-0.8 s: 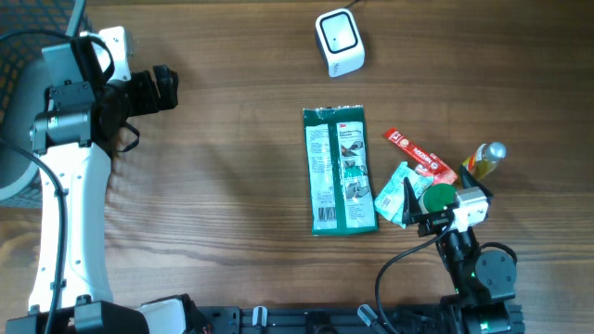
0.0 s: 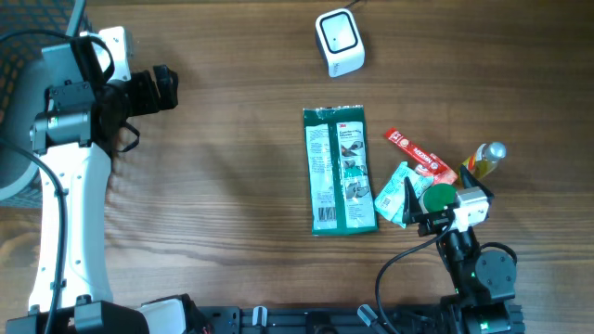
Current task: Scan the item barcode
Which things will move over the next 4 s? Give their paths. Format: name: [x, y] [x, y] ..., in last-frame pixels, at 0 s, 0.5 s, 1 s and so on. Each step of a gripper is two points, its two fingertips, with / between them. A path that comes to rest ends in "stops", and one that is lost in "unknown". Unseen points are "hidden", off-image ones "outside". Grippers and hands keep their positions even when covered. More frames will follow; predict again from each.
robot's left gripper: [127, 84]/[175, 77] [125, 84]/[174, 77] [55, 107]/[135, 108] [121, 167]/[187, 176] [95, 172]/[172, 181] [129, 171]/[175, 162] [151, 178]/[199, 175] stops

